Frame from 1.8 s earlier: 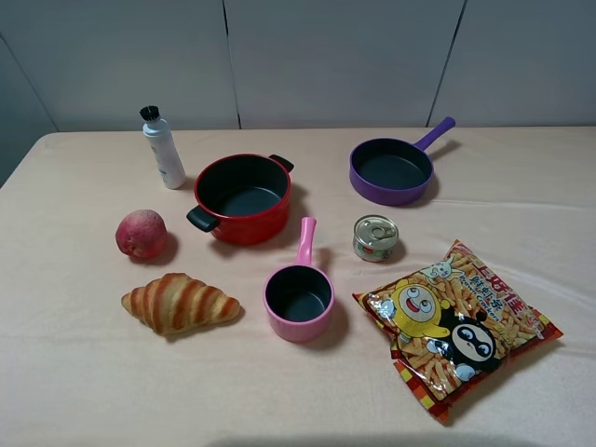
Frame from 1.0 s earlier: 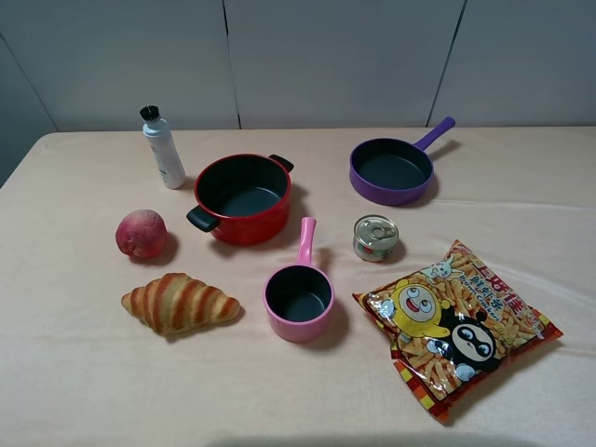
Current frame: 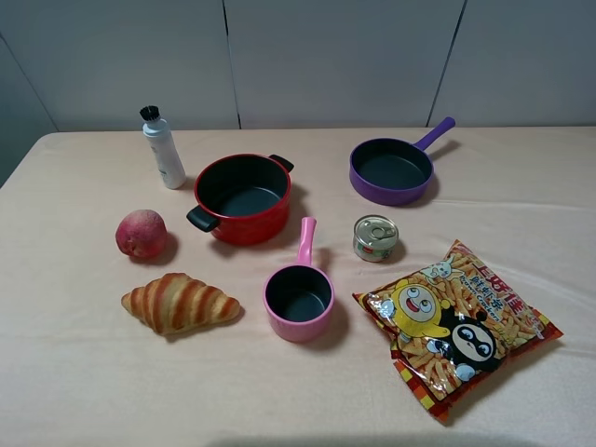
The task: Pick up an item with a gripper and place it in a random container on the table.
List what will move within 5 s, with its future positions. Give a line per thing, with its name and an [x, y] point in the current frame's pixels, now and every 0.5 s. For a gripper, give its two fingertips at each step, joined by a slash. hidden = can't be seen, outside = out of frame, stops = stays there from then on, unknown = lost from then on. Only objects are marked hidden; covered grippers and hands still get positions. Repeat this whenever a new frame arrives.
black robot gripper: outside outside outside [562, 231]/[562, 204] [528, 216]/[526, 191] [475, 192]/[470, 170] [427, 210]/[420, 191] [394, 217]/[387, 203] [362, 221]/[355, 209] [351, 235]/[344, 224] [353, 239]/[346, 229]

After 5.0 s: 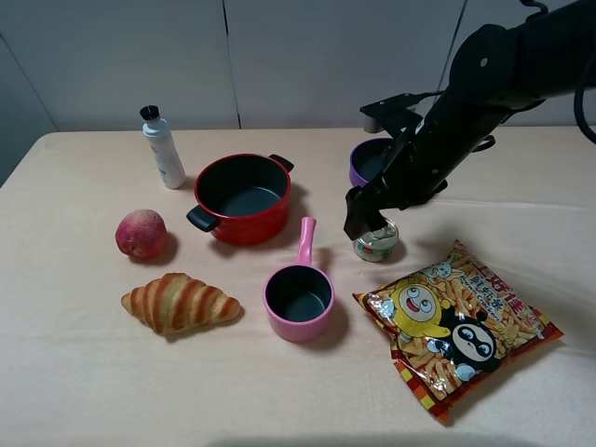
small tin can: [375, 238] [375, 238] [375, 239] [374, 241] [373, 245] [376, 251] [377, 251] [384, 248] [392, 238] [391, 222] [369, 198]
black robot gripper: [353, 239]/[346, 229] [353, 238]/[346, 228] [361, 240]/[354, 229] [366, 244]/[358, 231] [369, 250]/[360, 234] [371, 253]/[362, 237] [369, 260]/[366, 240] [375, 261]/[375, 239] [381, 252]/[383, 229] [380, 236]/[383, 213] [358, 213]/[362, 189]

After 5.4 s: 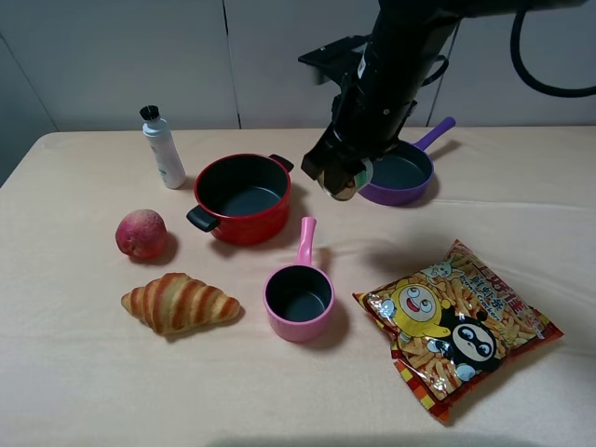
small tin can: [346, 176] [294, 167] [243, 157] [217, 160] [224, 179] [229, 192] [234, 195] stops
black robot gripper: [333, 192]/[339, 168] [282, 182]/[288, 158] [231, 171]/[237, 149] [206, 173]/[212, 152] [214, 192]/[219, 172] [219, 206]/[224, 184] [224, 209]/[228, 187] [225, 208]/[230, 186] [222, 194]/[228, 176] [230, 181]/[234, 167] [252, 184]/[254, 170]

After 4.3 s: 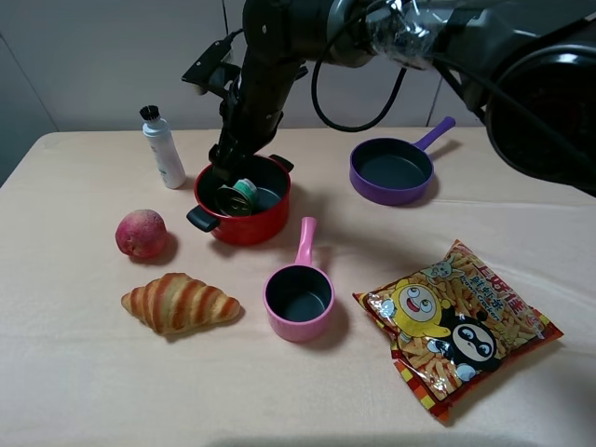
black robot gripper: [221, 180]/[225, 166] [242, 183]/[245, 168] [264, 186]/[265, 171] [301, 207]/[297, 192] [357, 246]/[347, 232] [419, 271]/[406, 257] [477, 293]/[465, 274] [509, 305]/[497, 284] outside outside outside

